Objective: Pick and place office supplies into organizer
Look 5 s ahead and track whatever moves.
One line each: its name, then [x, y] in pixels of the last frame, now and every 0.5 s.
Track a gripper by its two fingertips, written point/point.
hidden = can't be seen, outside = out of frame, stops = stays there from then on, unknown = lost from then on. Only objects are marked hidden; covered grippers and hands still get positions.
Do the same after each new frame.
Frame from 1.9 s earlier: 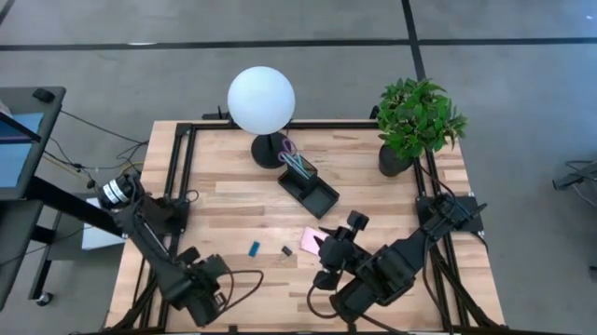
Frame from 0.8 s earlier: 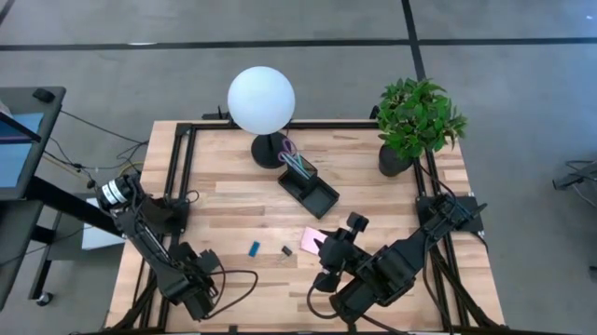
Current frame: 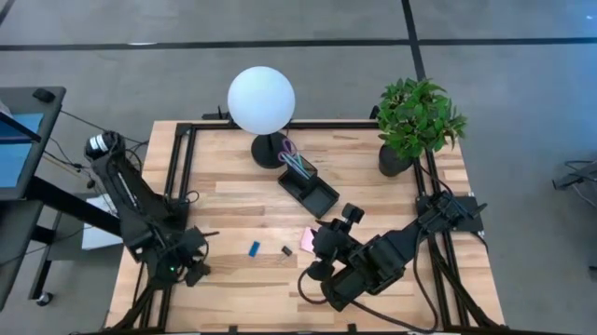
robot's left gripper: [204, 255]/[210, 267] [194, 261]/[202, 271] [198, 265]/[206, 276] [202, 263]/[209, 274] [202, 261]/[208, 273] [202, 264]/[207, 277] [203, 262]/[211, 274] [197, 262]/[207, 271] [197, 263]/[206, 269] [206, 259]/[212, 264] [252, 215]/[257, 221]
robot's right gripper: [312, 229]/[316, 222] [312, 228]/[316, 221] [312, 228]/[316, 221] [312, 228]/[316, 221] [312, 228]/[316, 221] [312, 227]/[315, 220] [311, 226]/[315, 219] [311, 226]/[315, 219] [311, 226]/[315, 219] [311, 223]/[315, 216] [318, 244]/[321, 236]

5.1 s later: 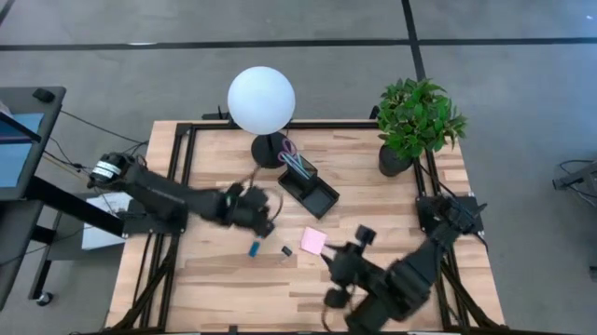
robot's left gripper: [262, 204]/[267, 210] [287, 169]/[292, 175] [297, 171]/[301, 177] [293, 175]/[297, 181] [290, 180]/[295, 185] [289, 172]/[295, 178] [294, 174]/[299, 180] [295, 175]/[301, 184] [295, 174]/[302, 183] [295, 202]/[302, 214] [258, 231]/[264, 245]
robot's right gripper: [322, 254]/[326, 246] [343, 291]/[347, 282] [342, 302]/[345, 294] [345, 307]/[348, 299] [345, 307]/[348, 299] [345, 308]/[348, 300] [345, 309]/[348, 300] [345, 309]/[348, 300] [344, 310]/[347, 302] [330, 305]/[333, 297] [309, 284]/[312, 278]

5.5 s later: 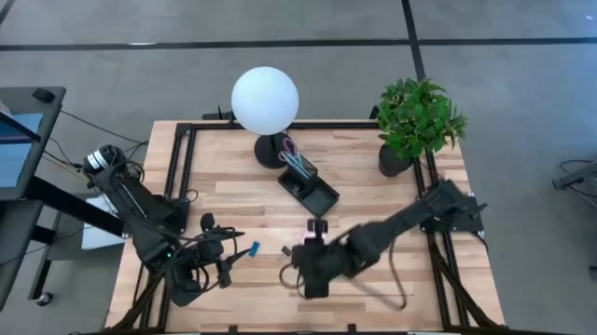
robot's right gripper: [297, 260]/[297, 253] [298, 249]/[297, 243] [303, 231]/[304, 225] [295, 246]/[291, 237] [294, 259]/[285, 247] [288, 257]/[279, 246] [286, 257]/[278, 246] [284, 256]/[276, 245] [288, 257]/[280, 245] [294, 253]/[290, 240] [295, 255]/[291, 242]

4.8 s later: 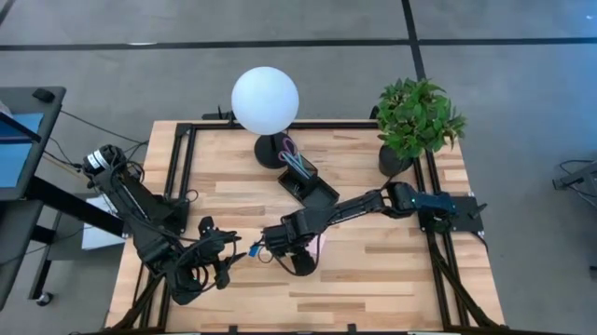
robot's right gripper: [295, 256]/[291, 243] [298, 251]/[295, 237] [295, 251]/[292, 238] [293, 248]/[291, 241] [285, 214]/[286, 207] [289, 179]/[293, 172] [290, 183]/[295, 177] [292, 183]/[297, 176] [287, 182]/[295, 172] [282, 192]/[288, 181] [289, 247]/[292, 234]

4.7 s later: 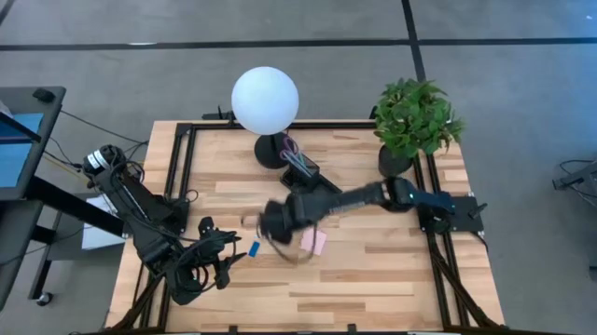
robot's left gripper: [242, 239]/[247, 253] [246, 245]/[252, 257] [266, 260]/[272, 271] [248, 235]/[257, 243] [249, 241]/[259, 248] [249, 242]/[259, 249] [249, 241]/[258, 248] [249, 245]/[255, 248] [252, 244]/[254, 245] [274, 213]/[275, 214] [291, 178]/[292, 179]
robot's right gripper: [283, 214]/[288, 203] [296, 250]/[299, 237] [309, 262]/[315, 249] [318, 284]/[325, 271] [320, 296]/[327, 283] [319, 306]/[326, 292] [320, 305]/[326, 291] [323, 307]/[329, 293] [324, 308]/[330, 294] [327, 303]/[333, 289] [328, 300]/[334, 287]

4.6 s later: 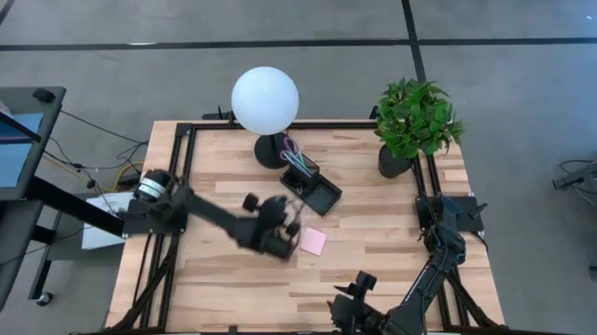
robot's left gripper: [281, 200]/[282, 201] [291, 176]/[292, 177] [289, 185]/[289, 185] [274, 184]/[276, 188] [279, 196]/[281, 200] [275, 194]/[277, 198] [277, 189]/[279, 193] [275, 188]/[279, 197] [279, 191]/[284, 199] [280, 194]/[282, 196] [282, 195]/[282, 196]
robot's right gripper: [328, 300]/[334, 287] [328, 300]/[334, 287] [331, 304]/[337, 290] [333, 307]/[339, 294] [340, 321]/[347, 307] [339, 323]/[345, 308] [332, 312]/[339, 298] stops

